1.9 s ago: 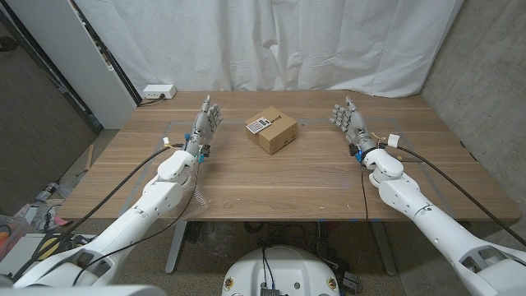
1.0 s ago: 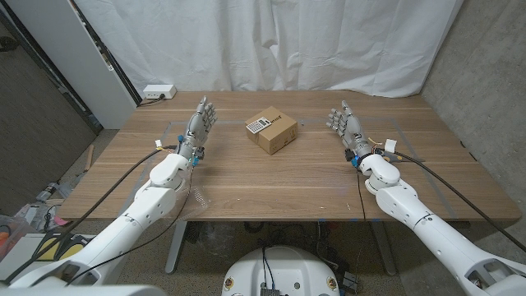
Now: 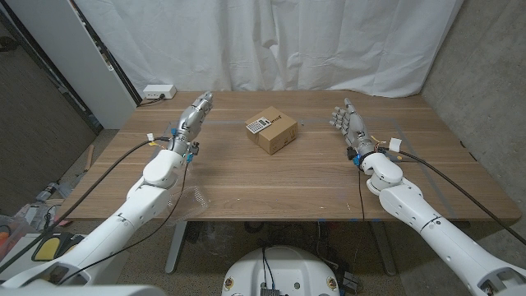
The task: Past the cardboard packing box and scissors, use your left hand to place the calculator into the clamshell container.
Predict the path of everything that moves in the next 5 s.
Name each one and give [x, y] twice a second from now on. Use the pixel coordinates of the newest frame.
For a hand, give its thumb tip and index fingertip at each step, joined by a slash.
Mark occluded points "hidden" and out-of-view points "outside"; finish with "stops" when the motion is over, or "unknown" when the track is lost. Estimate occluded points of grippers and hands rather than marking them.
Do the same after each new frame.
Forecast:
left robot hand: [210, 94]/[209, 92] [211, 95]/[206, 90] [214, 97]/[206, 88] [217, 100]/[208, 87] [223, 106]/[210, 88] [227, 113]/[213, 89] [229, 118]/[216, 91] [232, 123]/[221, 94] [234, 129]/[228, 102] [235, 131]/[232, 107] [236, 133]/[236, 111]
right robot hand: [346, 99]/[335, 108] [347, 97]/[335, 107] [348, 97]/[336, 106] [350, 97]/[337, 106] [352, 97]/[338, 106] [355, 97]/[340, 105] [358, 95]/[343, 104] [363, 95]/[347, 103] [368, 93]/[351, 102] [374, 92]/[355, 100] [379, 88]/[360, 96]

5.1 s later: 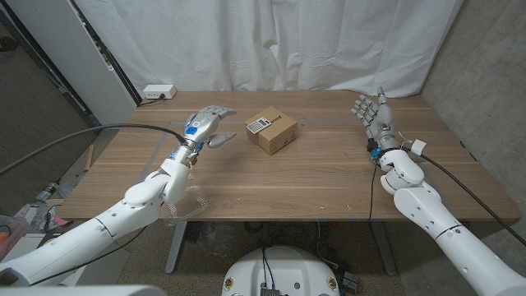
left robot hand: [237, 133]/[237, 112] [238, 139]/[242, 118] [242, 140]/[247, 119] [245, 140]/[251, 120] [249, 139]/[256, 122] [251, 140]/[258, 123] [253, 138]/[260, 123] [255, 135]/[260, 123] [255, 132]/[261, 123] [256, 128]/[262, 122] [257, 124]/[262, 120]
right robot hand: [380, 87]/[361, 95] [390, 85]/[370, 95] [390, 83]/[370, 94] [392, 84]/[372, 95] [394, 84]/[373, 95] [397, 84]/[376, 96] [397, 84]/[376, 96] [398, 86]/[376, 97] [398, 85]/[376, 96] [399, 84]/[378, 95] [404, 83]/[381, 94]

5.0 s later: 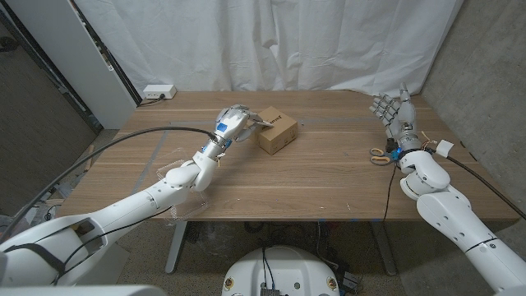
small white calculator: [261, 123] [261, 117] [259, 114] [256, 114] [252, 113] [249, 113] [245, 113] [241, 114] [237, 116] [233, 118] [228, 121]
left robot hand: [257, 124]/[262, 120] [258, 118]/[262, 114] [256, 115]/[261, 112] [254, 114]/[257, 110] [249, 114]/[253, 111] [245, 114]/[249, 110] [242, 114]/[245, 111] [237, 116]/[241, 112] [232, 117]/[235, 112] [227, 120]/[231, 115] [221, 122]/[225, 117]
right robot hand: [404, 83]/[381, 94] [406, 83]/[382, 94] [407, 82]/[383, 94] [409, 83]/[384, 94] [411, 82]/[387, 94] [415, 83]/[390, 94] [419, 83]/[394, 94] [422, 82]/[395, 93] stops

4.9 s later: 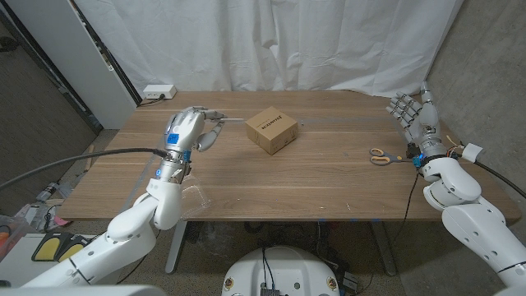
small white calculator: [229, 120] [221, 123] [212, 126] [203, 129] [189, 130] [176, 131] [164, 133] [155, 135] [148, 137] [145, 140] [150, 143]
left robot hand: [223, 122]/[227, 117] [216, 124]/[219, 120] [207, 128]/[211, 123] [198, 132]/[202, 127] [182, 132]/[187, 127] [169, 134]/[173, 128] [158, 137]/[160, 131] [149, 139]/[152, 133] [142, 141]/[145, 135] [140, 143]/[143, 137] [146, 146]/[150, 141]
right robot hand: [425, 81]/[398, 93] [424, 82]/[397, 94] [424, 82]/[398, 94] [426, 82]/[399, 95] [425, 81]/[398, 93] [422, 82]/[396, 93] [418, 81]/[393, 93] [417, 81]/[392, 93] stops

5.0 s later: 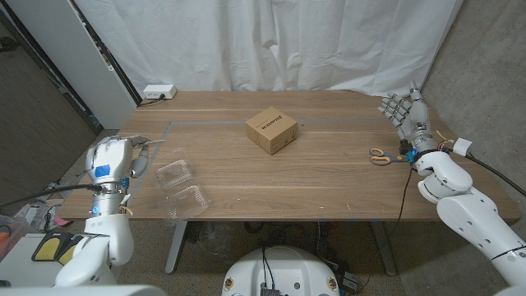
small white calculator: [150, 143] [154, 146] [158, 150] [162, 153] [165, 157] [167, 160] [168, 161] [168, 161] [168, 161] [171, 162] [174, 164]
left robot hand: [146, 146]/[150, 141] [150, 149]/[153, 144] [154, 152]/[157, 147] [158, 155]/[161, 150] [160, 160]/[163, 155] [162, 162]/[165, 157] [163, 164]/[166, 159] [163, 164]/[166, 159] [162, 163]/[166, 158] [164, 163]/[165, 156] [167, 162]/[164, 154]
right robot hand: [413, 81]/[388, 94] [411, 81]/[387, 94] [410, 81]/[387, 94] [409, 81]/[386, 94] [407, 81]/[384, 94] [406, 82]/[384, 95] [405, 83]/[383, 96] [403, 84]/[381, 96] stops

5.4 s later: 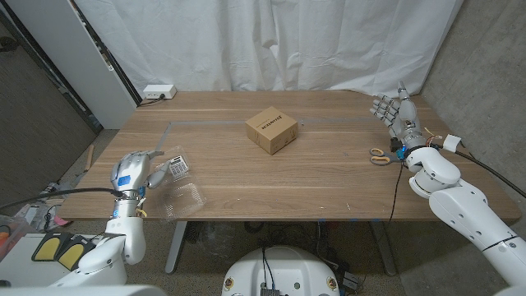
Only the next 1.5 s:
left robot hand: [169, 162]/[164, 153] [171, 160]/[165, 152] [173, 155]/[167, 148] [174, 152]/[168, 146]

